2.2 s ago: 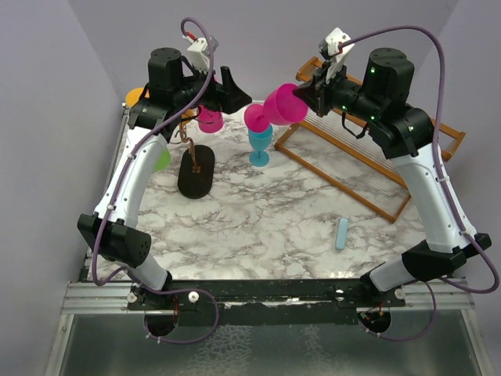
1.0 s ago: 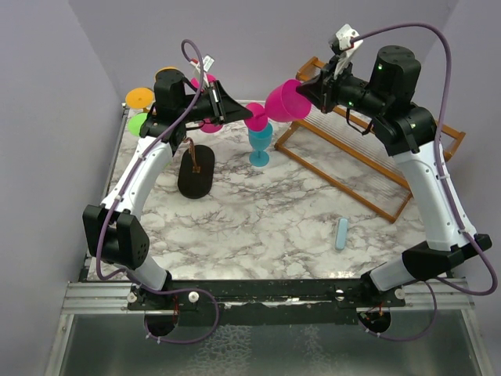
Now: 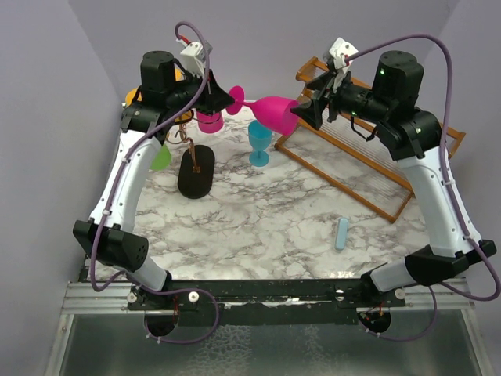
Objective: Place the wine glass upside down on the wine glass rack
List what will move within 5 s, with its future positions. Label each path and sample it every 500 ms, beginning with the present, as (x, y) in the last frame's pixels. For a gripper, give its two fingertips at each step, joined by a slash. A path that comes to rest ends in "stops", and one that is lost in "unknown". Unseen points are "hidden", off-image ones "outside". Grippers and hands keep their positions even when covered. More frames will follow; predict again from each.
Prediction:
pink wine glass: (265, 111) (251, 128) (229, 136) (205, 144) (193, 146) (187, 148) (183, 152) (182, 157) (184, 159) (187, 158) (190, 159)
robot's left gripper: (234, 99)/(234, 99) (223, 104)/(223, 104) (202, 105)/(203, 106) (186, 115)/(186, 116) (177, 117)/(177, 118) (172, 118)/(172, 118) (169, 121)/(169, 122) (169, 126)/(169, 127) (174, 128)/(174, 129) (177, 128)/(177, 129) (179, 128)/(179, 129)
robot's right gripper: (291, 108)/(306, 85) (305, 110)/(321, 86) (310, 116)/(326, 91) (311, 118)/(328, 92) (313, 119)/(330, 93) (313, 121)/(330, 95) (314, 123)/(331, 97) stops

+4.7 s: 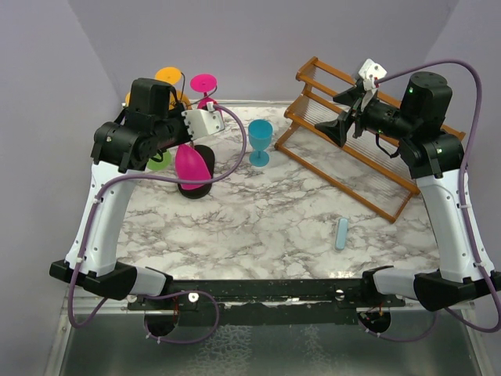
robot's left gripper: (177, 127)/(178, 128) (181, 129)/(181, 130) (182, 130)/(183, 133) (183, 131)/(184, 136) (182, 128)/(185, 138) (182, 125)/(186, 137) (185, 123)/(191, 137) (195, 116)/(206, 148) (175, 90)/(201, 119) (168, 87)/(197, 114) (170, 87)/(198, 115)
robot's right gripper: (316, 124)/(333, 98) (316, 125)/(333, 99) (316, 126)/(333, 100) (316, 126)/(333, 100) (315, 127)/(332, 102) (315, 128)/(331, 102) (312, 131)/(328, 106) (304, 128)/(317, 109) (271, 125)/(283, 107) (255, 130)/(265, 118) (260, 129)/(268, 121)

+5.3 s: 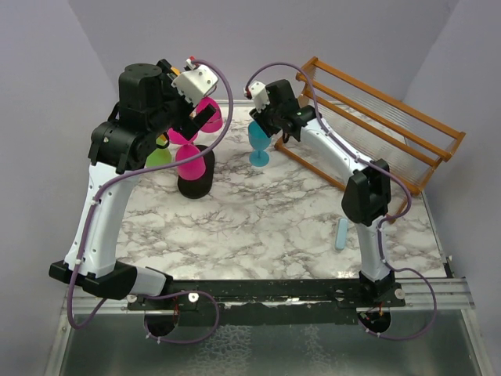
blue wine glass: (260, 140) (260, 140) (262, 141) (265, 137) (277, 121) (293, 111) (301, 116) (298, 119) (297, 119) (297, 126) (290, 128)
robot's left gripper: (170, 87)/(199, 114) (171, 85)/(200, 113) (172, 85)/(200, 113) (172, 88)/(201, 114) (183, 91)/(209, 118) (206, 84)/(235, 103) (251, 105)/(266, 110) (265, 116)/(271, 117) (269, 118)/(271, 119) (268, 121)/(268, 121) (259, 118)/(260, 118)
robot's right gripper: (262, 129)/(269, 122) (266, 128)/(272, 123) (267, 127)/(270, 124) (268, 125)/(269, 124) (283, 104)/(284, 102) (311, 89)/(313, 87) (325, 96)/(326, 94) (317, 101)/(318, 99) (315, 100)/(317, 99) (310, 108)/(315, 102) (310, 127)/(330, 95)

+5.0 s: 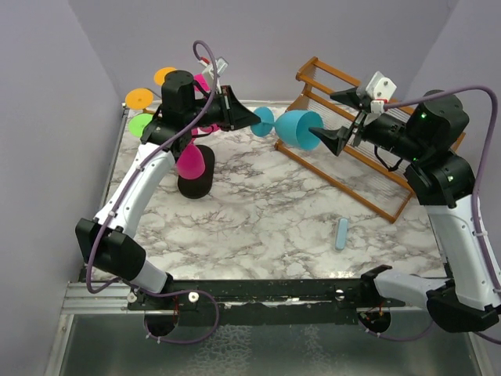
blue wine glass: (290, 128) (273, 111) (261, 99) (257, 92) (261, 99) (237, 117) (225, 120) (217, 124) (215, 129) (215, 134) (217, 139)
robot's left gripper: (259, 118)/(260, 118) (240, 96)/(241, 96) (219, 74)/(220, 75) (226, 67)/(227, 67) (243, 75)/(243, 75) (233, 87)/(233, 88) (222, 93)/(222, 94) (210, 99)/(211, 99) (206, 103)/(207, 104) (206, 109)/(207, 109) (210, 113)/(210, 113)
robot's right gripper: (310, 127)/(330, 95) (326, 142)/(348, 106) (316, 156)/(334, 124) (306, 167)/(323, 141) (309, 168)/(326, 143) (307, 170)/(323, 145) stops

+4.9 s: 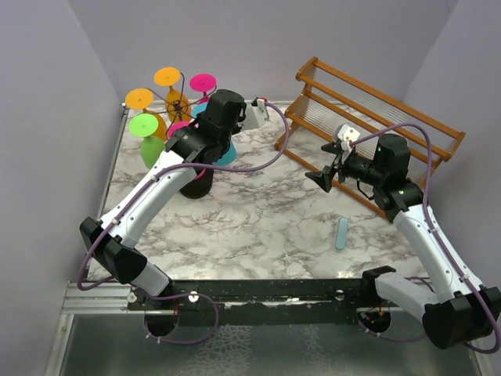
blue wine glass: (217, 139) (219, 139) (222, 141) (224, 140) (226, 137) (226, 134) (224, 132) (223, 133) stops
robot's left gripper: (210, 113)/(210, 114) (211, 113)/(211, 113) (214, 113)/(214, 114) (217, 114)/(217, 115) (221, 112)/(221, 112) (219, 106)/(219, 107) (217, 107)/(218, 107) (216, 109)/(217, 110) (217, 110)/(218, 112) (218, 112)/(219, 115) (219, 110)/(222, 115)

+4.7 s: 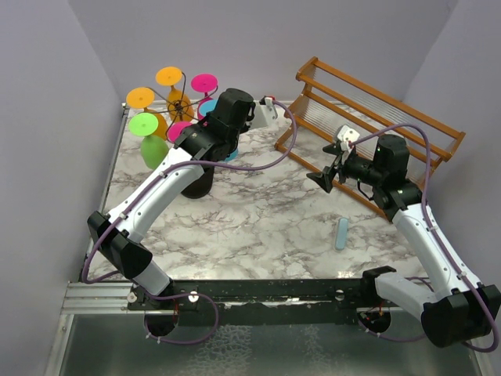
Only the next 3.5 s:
robot's left gripper: (218, 111)/(220, 115) (220, 109)/(223, 115) (221, 110)/(225, 117) (226, 115)/(236, 132) (179, 103)/(210, 126) (140, 117)/(178, 126) (126, 122)/(166, 128) (120, 132)/(159, 136)
robot's right gripper: (307, 173)/(323, 149) (308, 173)/(323, 149) (308, 173)/(324, 149) (309, 169)/(323, 144) (313, 147)/(334, 124) (327, 122)/(357, 110) (347, 122)/(383, 106) (358, 138)/(396, 122)

